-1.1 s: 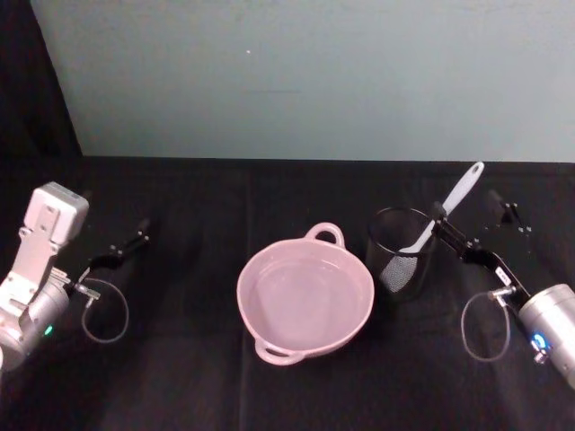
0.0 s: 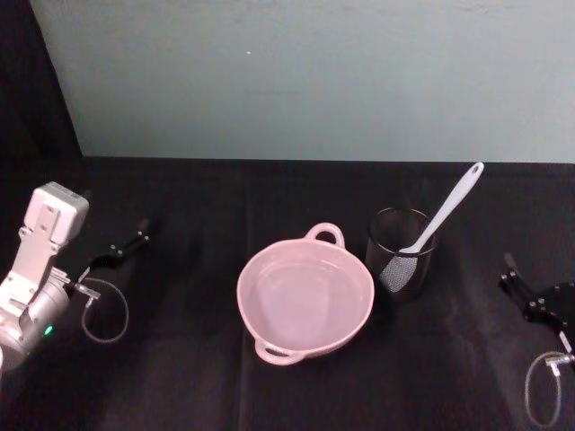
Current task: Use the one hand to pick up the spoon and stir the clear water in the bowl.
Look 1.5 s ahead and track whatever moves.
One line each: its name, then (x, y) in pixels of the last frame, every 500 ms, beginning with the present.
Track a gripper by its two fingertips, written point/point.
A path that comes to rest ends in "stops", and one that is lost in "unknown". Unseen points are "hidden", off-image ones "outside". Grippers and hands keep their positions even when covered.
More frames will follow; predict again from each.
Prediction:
robot's right gripper: (509, 263)/outside (522, 268)/outside stops

